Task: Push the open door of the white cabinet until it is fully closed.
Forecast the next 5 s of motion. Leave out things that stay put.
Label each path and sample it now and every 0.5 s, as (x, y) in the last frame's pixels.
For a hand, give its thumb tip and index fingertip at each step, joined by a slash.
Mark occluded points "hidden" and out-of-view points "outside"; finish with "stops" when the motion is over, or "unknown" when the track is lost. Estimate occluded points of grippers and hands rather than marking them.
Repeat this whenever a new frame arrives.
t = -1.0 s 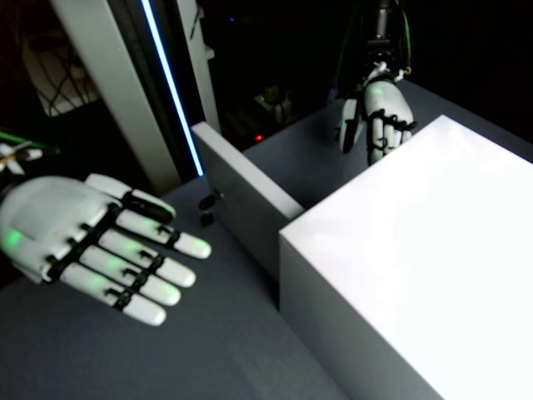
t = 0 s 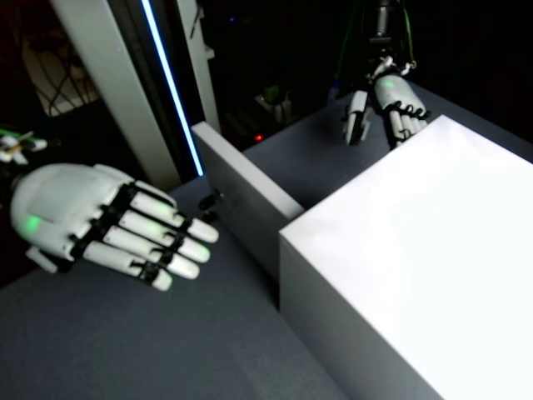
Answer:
white cabinet door: (247, 206) (248, 205) (249, 204) (266, 201) (294, 196) (320, 193) (339, 198) (355, 202) hidden hidden hidden
left robot hand: (175, 206)/(217, 237) (186, 198)/(226, 224) (196, 190)/(236, 212) (212, 184)/(252, 200) (231, 179)/(271, 189) (251, 176)/(291, 181) (272, 177)/(315, 183) (289, 179)/(336, 184) (283, 173)/(335, 175) (251, 164)/(311, 166) (219, 165)/(289, 168)
right robot hand: (350, 144)/(402, 152) (350, 146)/(401, 152) (350, 147)/(399, 153) (353, 146)/(404, 150) (359, 145)/(413, 145) (363, 143)/(420, 141) (364, 141)/(422, 139) (364, 139)/(423, 139) (363, 138)/(422, 139) stops

